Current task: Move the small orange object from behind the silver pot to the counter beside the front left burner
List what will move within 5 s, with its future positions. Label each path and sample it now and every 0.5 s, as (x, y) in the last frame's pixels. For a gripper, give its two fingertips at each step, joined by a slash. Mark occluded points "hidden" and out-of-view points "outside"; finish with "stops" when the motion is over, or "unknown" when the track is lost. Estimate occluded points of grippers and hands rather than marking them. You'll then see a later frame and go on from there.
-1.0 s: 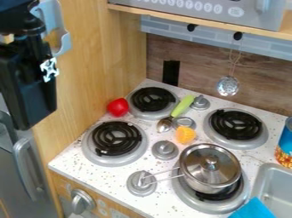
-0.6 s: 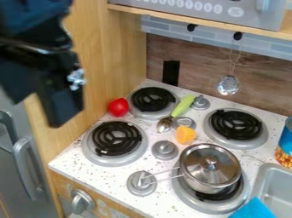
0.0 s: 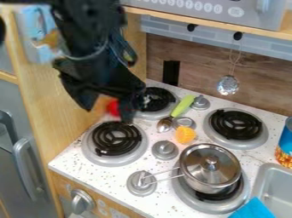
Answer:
small orange toy: (185, 135) (185, 135) (185, 135) (185, 135) (185, 135) (184, 134) (182, 134) (181, 133) (177, 129) (166, 117) (148, 121)
black robot gripper: (88, 110)/(127, 122) (126, 119)/(161, 130) (162, 127)/(190, 137) (168, 126)/(195, 135) (168, 126)/(194, 136) (169, 129)/(193, 138) (170, 131)/(192, 141) (170, 133)/(191, 142) (165, 129)/(187, 137) (154, 119)/(177, 126) (136, 122)/(160, 128)

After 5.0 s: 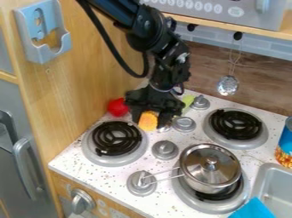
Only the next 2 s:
small orange toy: (148, 121) (134, 135) (129, 152) (130, 159) (132, 162)
black robot gripper: (136, 122)/(160, 128) (121, 137)/(146, 143) (115, 154)/(140, 160) (120, 157)/(146, 164) (125, 153)/(155, 161)

